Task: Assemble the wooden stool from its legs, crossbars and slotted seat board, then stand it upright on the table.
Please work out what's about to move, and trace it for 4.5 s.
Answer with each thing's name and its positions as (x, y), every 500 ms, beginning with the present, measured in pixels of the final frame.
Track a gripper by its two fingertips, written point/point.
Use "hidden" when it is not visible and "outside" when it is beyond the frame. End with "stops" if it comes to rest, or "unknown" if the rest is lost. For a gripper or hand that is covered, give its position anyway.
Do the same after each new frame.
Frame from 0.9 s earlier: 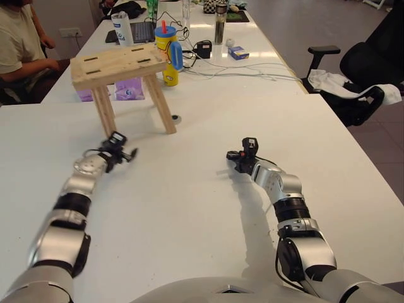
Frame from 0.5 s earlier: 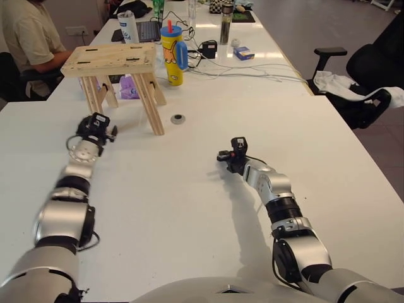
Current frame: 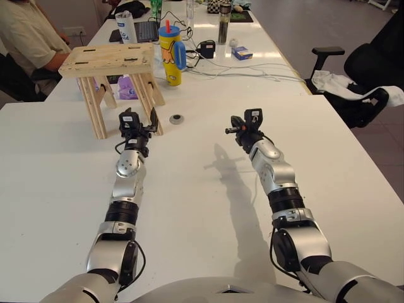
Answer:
left gripper: (129, 108)/(154, 108) (136, 100)/(162, 100) (132, 105)/(157, 103) (137, 106)/(162, 106) (139, 107)/(163, 106) (134, 108)/(158, 107) (138, 109)/(161, 108) (138, 110)/(162, 109) (140, 110)/(164, 109) (143, 109)/(167, 108)
right gripper: (232, 117)/(235, 116) (240, 110)/(244, 110) (252, 110)/(255, 110) (249, 112)/(253, 112) (247, 111)/(250, 111) (242, 111)/(245, 111) (240, 112)/(244, 112) (241, 112)/(244, 112) (240, 112)/(244, 112) (238, 112)/(241, 112)

